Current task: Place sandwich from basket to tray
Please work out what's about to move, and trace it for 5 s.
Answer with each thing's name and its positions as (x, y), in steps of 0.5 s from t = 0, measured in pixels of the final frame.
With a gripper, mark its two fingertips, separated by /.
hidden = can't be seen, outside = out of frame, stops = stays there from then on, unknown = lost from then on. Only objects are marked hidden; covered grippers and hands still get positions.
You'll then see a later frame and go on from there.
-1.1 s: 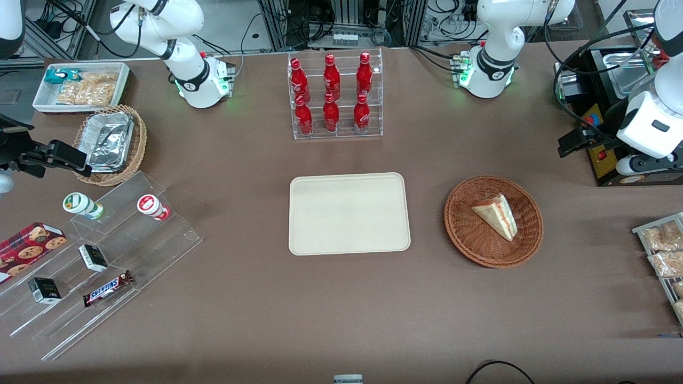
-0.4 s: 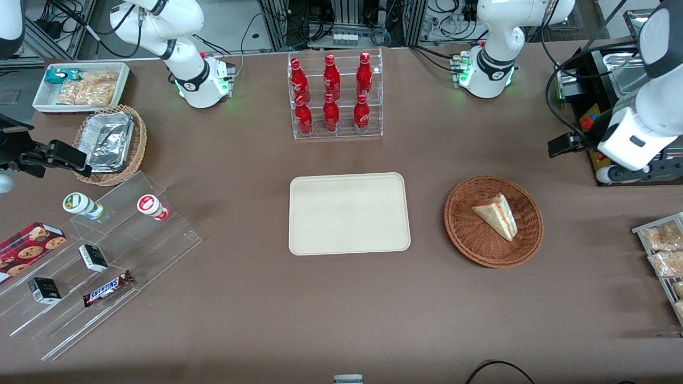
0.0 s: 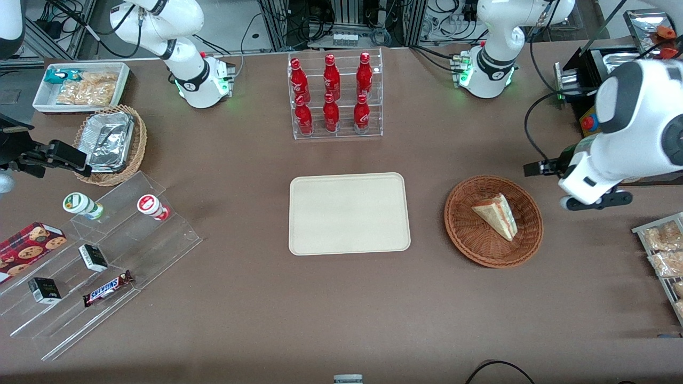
wrapped triangular sandwich: (496, 215) (496, 215) (496, 215) (496, 215) (496, 215) (496, 215) (493, 216) (488, 216) (482, 216) (422, 214) (366, 212)
gripper: (528, 172)/(564, 167) (508, 187)/(541, 183) (502, 207)/(527, 191) (491, 218)/(510, 199) (494, 218)/(512, 197) (492, 217)/(507, 195) (491, 213)/(500, 201) (502, 216)/(506, 210) (477, 207)/(482, 205) (417, 205)/(422, 204) (368, 196)/(372, 196)

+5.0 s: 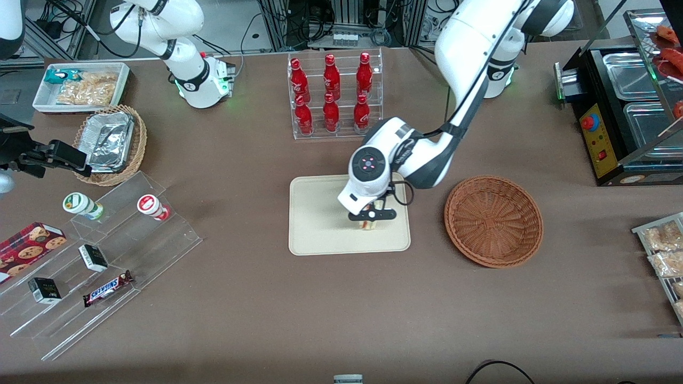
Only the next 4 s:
wrapped triangular sandwich: (367, 212) (349, 207) stops
gripper: (370, 196)/(375, 196) (347, 192)/(351, 191) (347, 199)/(351, 198) (345, 202)/(354, 200) (337, 206)/(365, 199) (377, 203)/(408, 192) (458, 208)/(492, 197) (504, 181)/(542, 174) (539, 152)/(581, 152)

